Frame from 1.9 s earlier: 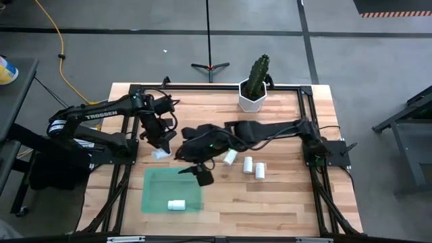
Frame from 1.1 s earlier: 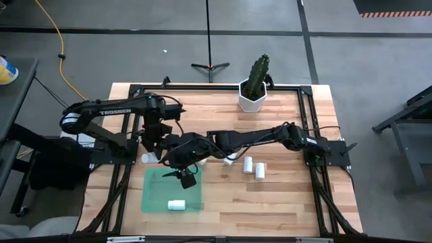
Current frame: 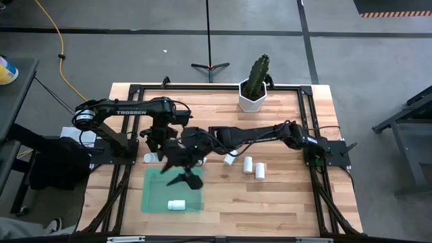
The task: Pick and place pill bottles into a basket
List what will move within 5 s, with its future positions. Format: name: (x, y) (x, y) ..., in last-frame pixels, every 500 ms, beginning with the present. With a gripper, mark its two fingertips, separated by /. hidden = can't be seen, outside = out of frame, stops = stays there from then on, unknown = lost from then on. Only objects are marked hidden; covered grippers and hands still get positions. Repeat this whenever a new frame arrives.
white pill bottle: (153, 157) (153, 159) (155, 159) (161, 157) hidden (187, 120) (183, 98) (178, 73) (174, 64) (172, 55) (181, 55)
robot's left gripper: (155, 157)/(161, 161) (156, 159)/(161, 163) (157, 159)/(163, 163) (172, 153)/(177, 157) (183, 147)/(188, 151) (190, 128)/(194, 131) (190, 88)/(193, 90) (182, 68)/(185, 70) (173, 57)/(176, 58) (177, 51)/(179, 53) (189, 53)/(190, 58)
robot's right gripper: (167, 185)/(161, 175) (186, 179)/(181, 170) (163, 184)/(158, 172) (160, 181)/(155, 169) (170, 193)/(165, 182) (175, 191)/(170, 180) (172, 160)/(173, 149) (160, 135)/(161, 126) (161, 108)/(162, 100) (163, 81)/(164, 75) (165, 71)/(166, 65)

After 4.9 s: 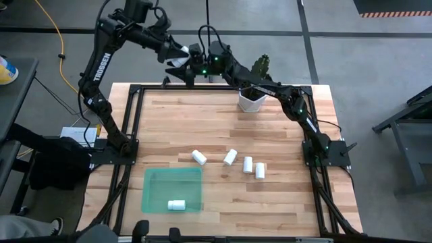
white pill bottle: (180, 57) (182, 51) (183, 48) (184, 47) (184, 48) (184, 54) (181, 82) (178, 110) (180, 136) (184, 161) (182, 175)
robot's left gripper: (189, 53)/(190, 57) (186, 45)/(187, 48) (187, 43)/(188, 47) (188, 45)/(189, 48) (188, 44)/(189, 48) (188, 43)/(189, 48) (185, 26)/(188, 33) (160, 8)/(169, 12) (158, 12)/(166, 15) (166, 31)/(173, 31) (172, 32)/(177, 32)
robot's right gripper: (165, 72)/(166, 66) (171, 61)/(171, 55) (174, 54)/(174, 48) (174, 54)/(174, 49) (173, 57)/(172, 52) (173, 60)/(172, 55) (171, 72)/(169, 67) (169, 118)/(168, 112) (176, 153)/(176, 146) (183, 171)/(184, 165) (180, 187)/(182, 180)

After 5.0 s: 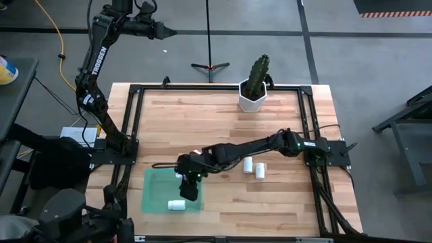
white pill bottle: (182, 175) (186, 184) (186, 186) (176, 182) (175, 180) stops
robot's right gripper: (180, 187)/(182, 180) (184, 194)/(185, 186) (184, 195)/(185, 185) (181, 176)/(184, 166) (190, 160)/(196, 151) (192, 157)/(198, 149) (191, 159)/(197, 151) (192, 161)/(197, 152) (190, 161)/(195, 154) (191, 162)/(193, 159) (194, 164)/(194, 164)

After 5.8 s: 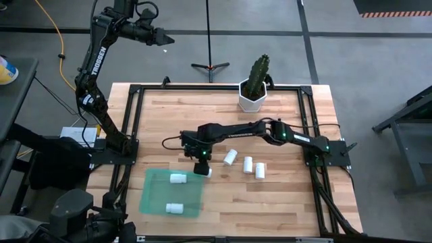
white pill bottle: (178, 178) (178, 181) (178, 182) (178, 183) (178, 184) stops
white pill bottle: (204, 171) (203, 174) (203, 176) (203, 176) (203, 177) (198, 176) (184, 161) (169, 164) (156, 176) (155, 178) (155, 180)
robot's right gripper: (199, 174)/(200, 167) (198, 177)/(199, 169) (196, 178)/(197, 169) (198, 184)/(199, 175) (198, 183)/(199, 178) (195, 179)/(196, 173) (186, 158)/(187, 152) (159, 170)/(159, 163) (150, 180)/(151, 173) (148, 182)/(149, 175) (149, 184)/(150, 177)

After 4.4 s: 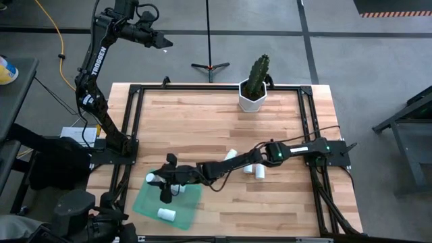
white pill bottle: (155, 178) (155, 180) (155, 181) (156, 182) (158, 183) (162, 183) stops
robot's left gripper: (167, 43)/(173, 45) (167, 42)/(174, 43) (167, 42)/(174, 43) (167, 43)/(174, 44) (167, 43)/(173, 44) (167, 43)/(173, 44) (165, 44)/(172, 45) (168, 47)/(175, 49) (172, 49)/(178, 51) (166, 58)/(169, 61) (154, 100)/(156, 105)
robot's right gripper: (148, 181)/(149, 174) (148, 183)/(150, 176) (149, 186)/(150, 178) (149, 187)/(150, 179) (148, 189)/(149, 178) (145, 179)/(146, 165) (169, 156)/(175, 144) (207, 156)/(216, 149) (216, 149)/(227, 143) (218, 141)/(229, 135) (223, 127)/(235, 123)

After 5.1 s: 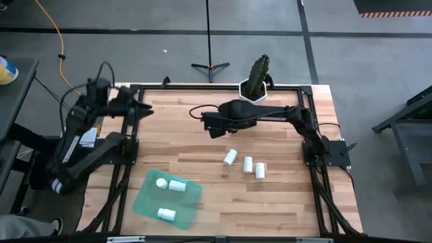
robot's left gripper: (152, 106)/(154, 111) (147, 115)/(148, 121) (146, 118)/(148, 124) (146, 119)/(148, 125) (146, 121)/(148, 127) (145, 123)/(147, 129) stops
robot's right gripper: (226, 128)/(238, 124) (230, 147)/(241, 144) (225, 152)/(237, 151) (225, 153)/(237, 152) (223, 155)/(235, 154) (225, 155)/(237, 154) (225, 156)/(236, 155) (222, 152)/(233, 152) (221, 154)/(232, 151) (213, 159)/(222, 154) (215, 165)/(220, 156)

